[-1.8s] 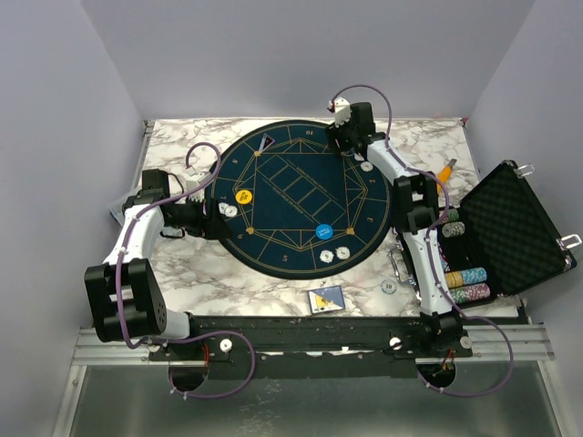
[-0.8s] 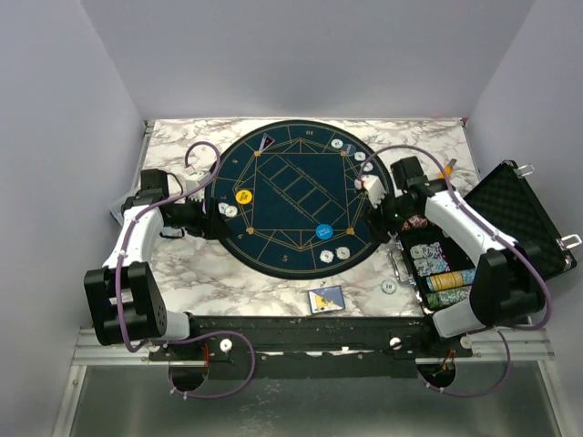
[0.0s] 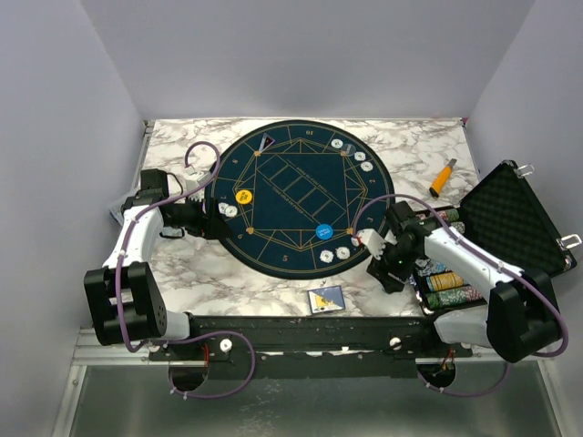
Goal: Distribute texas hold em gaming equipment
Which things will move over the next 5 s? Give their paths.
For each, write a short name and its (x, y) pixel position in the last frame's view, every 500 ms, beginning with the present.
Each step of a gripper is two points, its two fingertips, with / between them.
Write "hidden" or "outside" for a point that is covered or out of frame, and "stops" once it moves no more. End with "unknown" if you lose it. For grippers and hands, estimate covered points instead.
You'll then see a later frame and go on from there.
left gripper: (232, 234)/(228, 238) (232, 234)/(228, 238) (232, 234)/(228, 238) (232, 234)/(228, 238) (232, 234)/(228, 238) (221, 229)/(217, 234) stops
right gripper: (387, 291)/(401, 288) (385, 295)/(397, 289) (384, 295)/(395, 289) (384, 292)/(394, 288) (366, 272)/(376, 269) (330, 253)/(340, 250) (329, 240)/(339, 238) (339, 237)/(349, 235) stops

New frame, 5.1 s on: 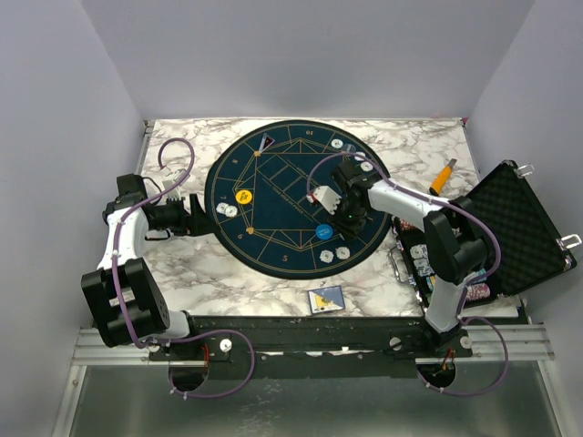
white and blue poker chip: hidden hidden (312, 226) (299, 233) (295, 235) (293, 233) (284, 222) (260, 208) hidden hidden (221, 191)
left gripper: (220, 228)/(216, 232) (225, 225)/(222, 230) (253, 221)/(251, 225) (280, 227)/(278, 231) (295, 231)/(293, 236) (293, 230)/(291, 234) (284, 220)/(283, 225) (250, 200)/(248, 205) (222, 187)/(221, 190) (222, 189)/(220, 193) (229, 189)/(223, 193)
right gripper: (343, 239)/(353, 235) (341, 227)/(350, 225) (314, 230)/(321, 228) (301, 237)/(307, 235) (297, 237)/(303, 235) (297, 235)/(306, 235) (300, 228)/(317, 242) (329, 222)/(347, 237) (336, 224)/(352, 239) stops

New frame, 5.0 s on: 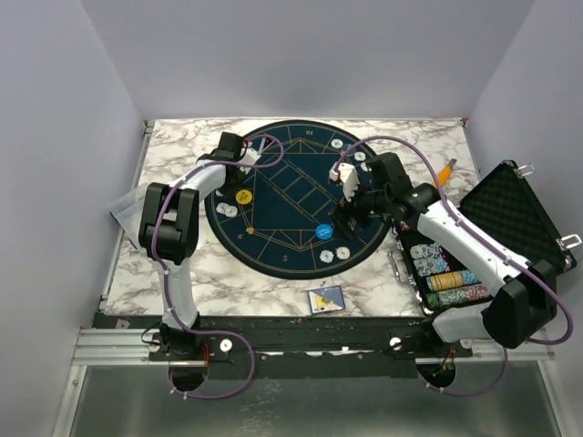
blue and yellow playing card box: (326, 300) (326, 300) (326, 300) (326, 300) (326, 300) (326, 300) (326, 296) (325, 281) (324, 257) (328, 232) (327, 230)
left gripper: (230, 189)/(223, 193) (244, 182)/(235, 186) (252, 192)/(245, 206) (252, 200)/(244, 210) (254, 205)/(247, 213) (256, 207)/(249, 214) (257, 208)/(249, 215) (255, 216)/(248, 223) (252, 229)/(245, 235) (256, 214)/(251, 220) (290, 216)/(287, 221)
right gripper: (333, 225)/(351, 240) (333, 225)/(351, 240) (337, 224)/(353, 239) (326, 282)/(346, 289) (317, 308)/(344, 308) (321, 312)/(347, 310) (320, 306)/(345, 305) (321, 289)/(343, 290) (323, 263)/(341, 269) (329, 237)/(344, 245) (329, 236)/(344, 243)

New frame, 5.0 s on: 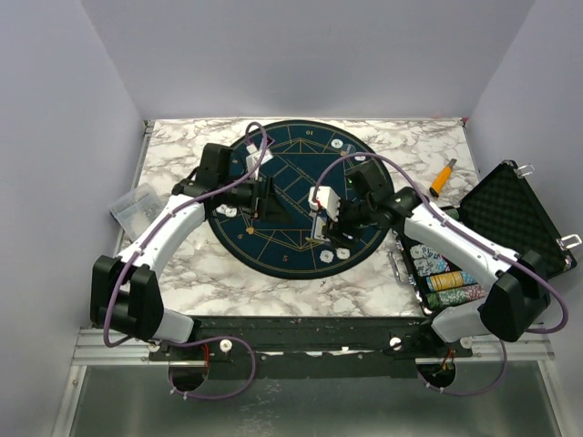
blue and yellow playing card box: (327, 230) (326, 227) (326, 228) (325, 224) (323, 219) (325, 224) (329, 228) stops
left gripper: (291, 216)/(287, 221) (319, 222)/(315, 228) (323, 222)/(319, 228) (320, 220)/(317, 224) (316, 217)/(314, 220) (316, 222)/(314, 226) (321, 227)/(319, 230) (322, 227)/(320, 230) (322, 228)/(321, 231) stops
right gripper: (329, 236)/(344, 243) (329, 231)/(345, 239) (329, 232)/(345, 240) (332, 226)/(341, 232) (336, 218)/(336, 222) (342, 219)/(342, 224) (343, 217)/(343, 222) (337, 228)/(351, 234) (330, 237)/(344, 245) stops

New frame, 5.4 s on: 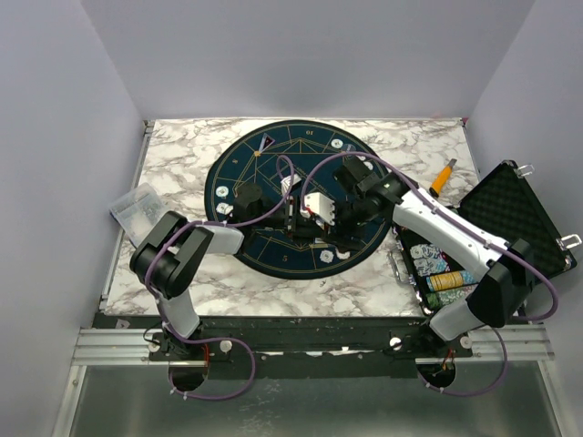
blue and yellow playing card box: (328, 233) (328, 234) (328, 233) (328, 233) (328, 233) (329, 234) (329, 236) (331, 240) (331, 244) stops
blue-backed playing cards: hidden hidden hidden hidden hidden (313, 237) (313, 238) (313, 242) (312, 246) stops
left gripper: (323, 232)/(322, 237) (323, 233)/(322, 238) (323, 233)/(322, 238) (323, 233)/(322, 238) (324, 234)/(322, 238) (323, 234)/(321, 239) (322, 235)/(320, 240) (322, 238)/(319, 243) (321, 242)/(319, 247) stops
right gripper: (328, 237)/(343, 248) (328, 238)/(343, 248) (328, 237)/(343, 247) (329, 237)/(343, 247) (329, 237)/(343, 247) (328, 237)/(343, 247) (328, 241)/(343, 251) (328, 246)/(342, 255) (328, 249)/(340, 257) stops

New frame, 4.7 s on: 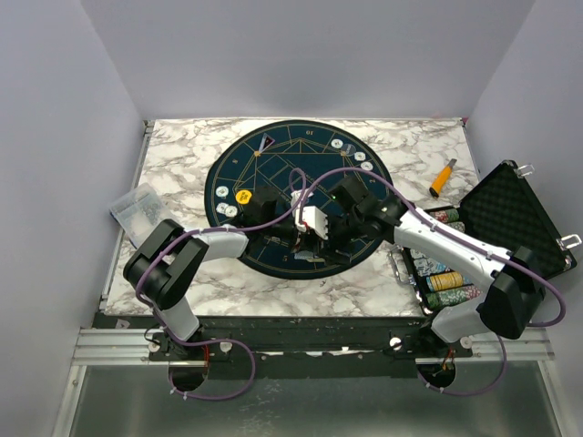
blue-backed playing cards: (311, 249) (310, 249) (309, 249) (309, 248) (312, 244) (315, 236) (316, 236) (318, 238) (321, 242) stops
left gripper: (319, 244)/(316, 249) (318, 242)/(315, 247) (316, 241)/(313, 246) (315, 237)/(312, 242) (312, 224)/(309, 229) (307, 217)/(304, 221) (310, 232)/(306, 236) (308, 235)/(306, 239) (313, 237)/(310, 242) (317, 238)/(314, 243) (321, 242)/(317, 247)

